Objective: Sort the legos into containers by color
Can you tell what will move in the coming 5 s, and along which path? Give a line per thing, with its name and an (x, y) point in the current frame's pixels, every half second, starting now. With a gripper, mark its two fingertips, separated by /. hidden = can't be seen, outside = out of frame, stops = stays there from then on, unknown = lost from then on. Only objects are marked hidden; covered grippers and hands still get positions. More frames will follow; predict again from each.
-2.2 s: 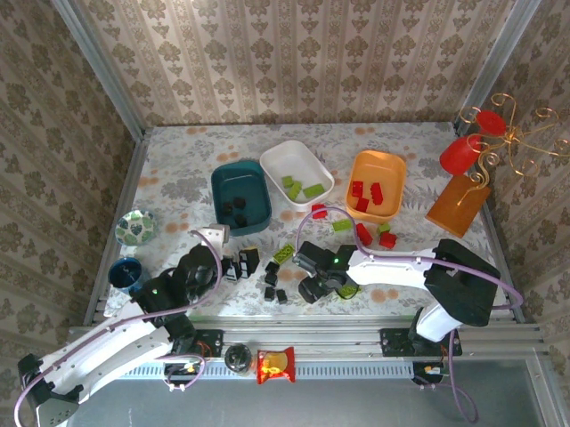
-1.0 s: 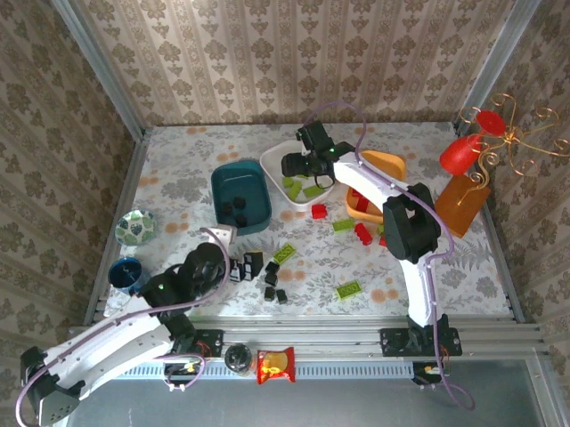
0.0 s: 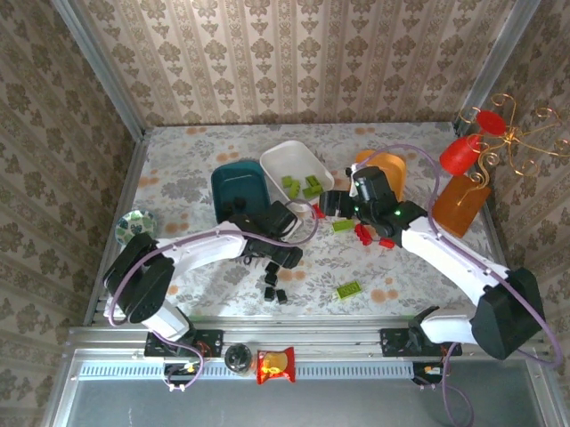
robot's left gripper: (275, 244)/(294, 257) (278, 250)/(292, 260) (285, 251)/(292, 257) (284, 222)/(292, 227) (294, 168)/(303, 171) (294, 166)/(316, 172) (282, 169)/(312, 181) (229, 221)/(260, 228) (220, 231)/(252, 236) (221, 233)/(253, 238) (218, 238)/(249, 242)
robot's right gripper: (324, 200)/(349, 200) (330, 201)/(356, 202) (332, 200)/(357, 201) (336, 203)/(362, 204) (340, 206)/(365, 208) (340, 211)/(365, 213) (307, 253)/(330, 245) (275, 303)/(291, 284) (283, 301)/(290, 292) (297, 280)/(301, 276) (254, 193)/(259, 191)

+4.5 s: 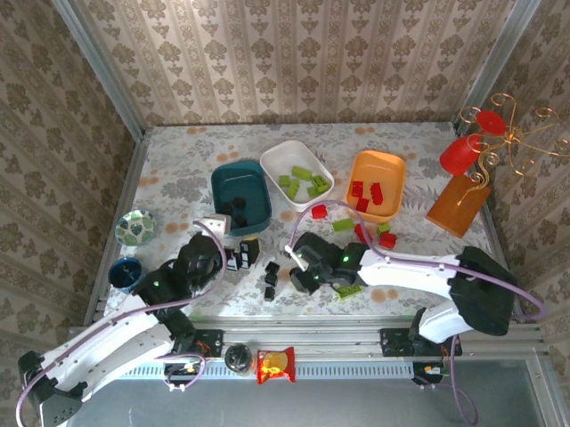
black lego brick: (269, 294) (269, 294) (269, 294) hidden hidden hidden hidden (238, 212) hidden (238, 212) (238, 212)
robot's left gripper: (221, 233)/(253, 238) (218, 238)/(249, 242) (223, 247)/(253, 252) (256, 274)/(276, 285) (262, 289)/(274, 296) (263, 281)/(271, 285) (238, 208)/(245, 209) (232, 189)/(252, 189) (235, 180)/(267, 185) (227, 227)/(259, 234) (214, 240)/(246, 244)
robot's right gripper: (296, 281)/(301, 277) (255, 194)/(260, 192) (240, 193)/(257, 186) (281, 205)/(301, 200) (297, 213)/(318, 207) (299, 214)/(320, 209) (300, 219)/(321, 214) (299, 226)/(320, 221) (275, 262)/(294, 251) (269, 290)/(284, 277) (266, 285)/(273, 278)

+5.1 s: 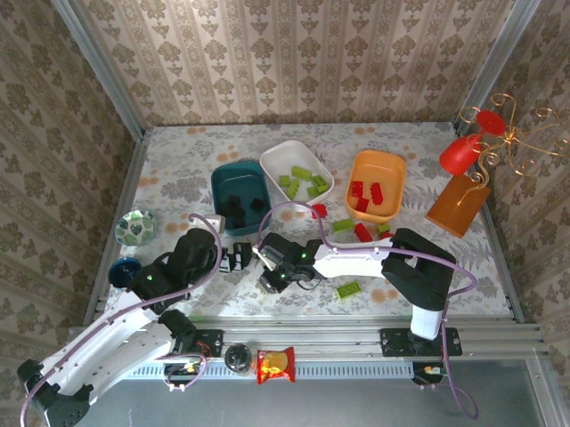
robot's left gripper: (214, 241)/(246, 245) (208, 243)/(241, 245) (211, 249)/(243, 251) (227, 251)/(257, 254) (259, 265)/(280, 272) (266, 266)/(279, 272) (253, 234)/(263, 237) (230, 194)/(241, 194) (231, 178)/(261, 179) (242, 215)/(272, 222) (238, 226)/(268, 231)
robot's right gripper: (267, 284)/(272, 279) (269, 262)/(273, 258) (250, 190)/(255, 188) (253, 195)/(271, 189) (287, 217)/(307, 211) (294, 215)/(314, 210) (298, 217)/(318, 212) (301, 222)/(322, 217) (311, 232)/(333, 228) (334, 268)/(364, 268) (335, 290)/(363, 284)

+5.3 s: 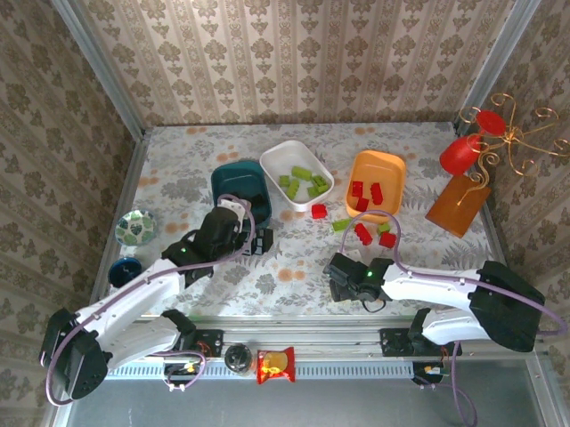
small red lego brick: (319, 211) (319, 211) (319, 211) (319, 211) hidden hidden hidden hidden hidden (360, 194) (360, 193)
long red lego brick: (363, 234) hidden (363, 234) (363, 234) (363, 234) (363, 234) (363, 234) (363, 234) (363, 234) (361, 233) (350, 228)
robot's left gripper: (238, 227)/(268, 232) (238, 240)/(267, 247) (239, 241)/(268, 247) (240, 242)/(268, 248) (239, 242)/(268, 248) (239, 242)/(268, 248) (239, 244)/(268, 250) (242, 245)/(270, 250) (250, 241)/(278, 248) stops
robot's right gripper: (339, 289)/(360, 285) (305, 214)/(324, 213) (282, 174)/(307, 174) (306, 183)/(332, 181) (317, 219)/(338, 216) (310, 214)/(328, 210) (314, 216)/(325, 214) (353, 188)/(365, 189) (351, 183)/(376, 187) (357, 231)/(380, 234) (357, 241)/(370, 241)

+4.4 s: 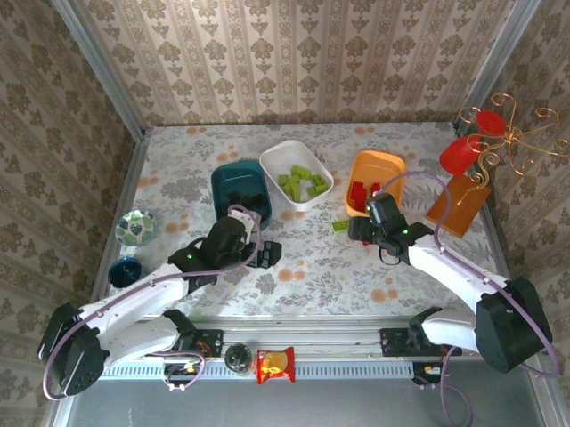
long red lego brick: (363, 234) (352, 229) (340, 224) (335, 214) (356, 183) (367, 167) stops
robot's left gripper: (250, 240)/(278, 247) (248, 238)/(277, 245) (241, 239)/(270, 245) (231, 239)/(261, 245) (230, 242)/(260, 248) (233, 243)/(263, 249) (270, 229)/(294, 239) (317, 218)/(336, 235) (328, 218)/(343, 236) (336, 221)/(345, 235) (336, 229)/(340, 236)
robot's right gripper: (356, 226)/(379, 228) (358, 241)/(373, 242) (351, 241)/(357, 240) (328, 219)/(334, 218) (362, 184)/(368, 185) (359, 173)/(378, 179) (357, 193)/(379, 199) (371, 196)/(393, 203) (373, 196)/(395, 203) stops

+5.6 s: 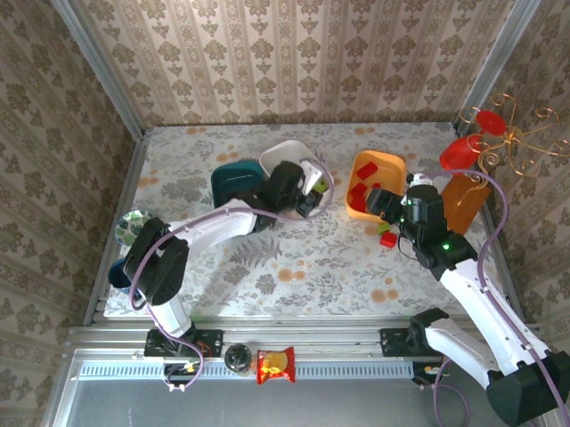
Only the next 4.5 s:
small red lego brick: (387, 239) (387, 239) (387, 239) hidden hidden hidden hidden hidden hidden (369, 187)
robot's left gripper: (311, 189)/(318, 194) (286, 163)/(305, 171) (289, 157)/(317, 169) (277, 220)/(304, 234) (267, 222)/(294, 235) (261, 228)/(289, 241) (254, 229)/(282, 241) (246, 232)/(275, 243) stops
robot's right gripper: (375, 193)/(398, 201) (373, 196)/(397, 204) (371, 222)/(392, 230) (379, 236)/(399, 245) (383, 233)/(394, 238) (368, 236)/(379, 239) (366, 186)/(377, 190) (362, 177)/(382, 184) (367, 201)/(388, 208) (371, 222)/(393, 229)

